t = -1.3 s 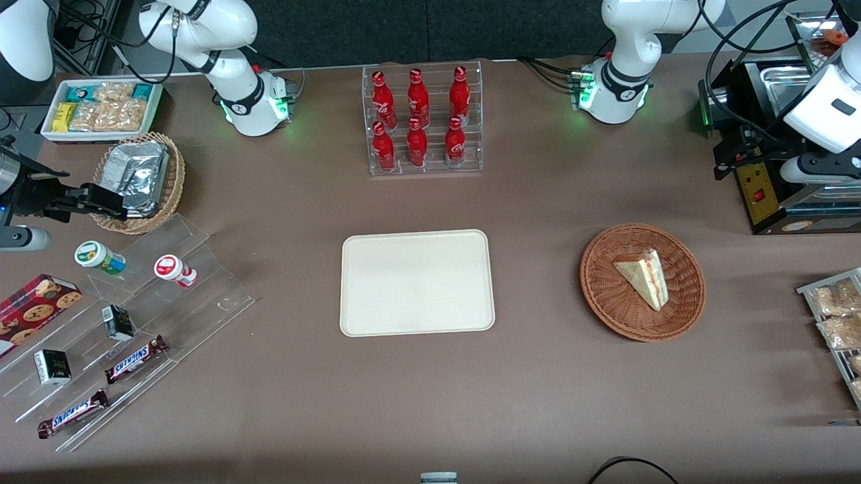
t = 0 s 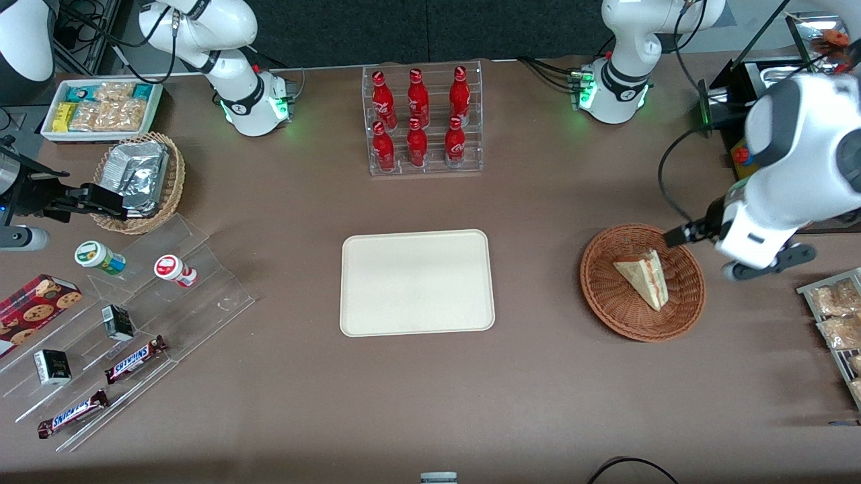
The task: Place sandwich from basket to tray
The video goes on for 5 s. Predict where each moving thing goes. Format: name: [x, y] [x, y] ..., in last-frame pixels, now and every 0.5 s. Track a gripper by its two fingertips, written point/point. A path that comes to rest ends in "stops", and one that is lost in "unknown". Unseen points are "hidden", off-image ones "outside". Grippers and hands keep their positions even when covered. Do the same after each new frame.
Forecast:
wrapped triangular sandwich: [644, 278] [644, 278] [644, 278] [644, 278] [651, 279] [577, 275] [468, 269] [422, 275] [415, 280] stops
gripper: [670, 243]/[714, 229] [642, 261]/[679, 246] [638, 270]/[672, 256] [631, 273]/[655, 262] [647, 278]/[660, 272] [572, 257]/[581, 255] [463, 250]/[470, 250] [418, 258]/[425, 259] [418, 269]/[424, 270] [409, 270]/[431, 272] [421, 266]/[458, 267]

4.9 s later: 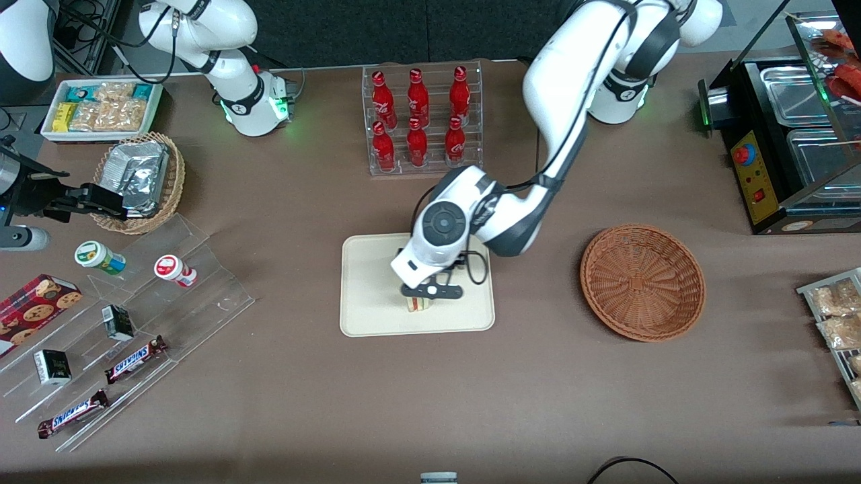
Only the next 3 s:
gripper: [411, 266]/[447, 268] [483, 260]/[521, 263] [569, 253]/[606, 261] [660, 230]/[705, 236] [698, 210]/[749, 215] [718, 200]/[774, 204] [718, 200]/[774, 204]

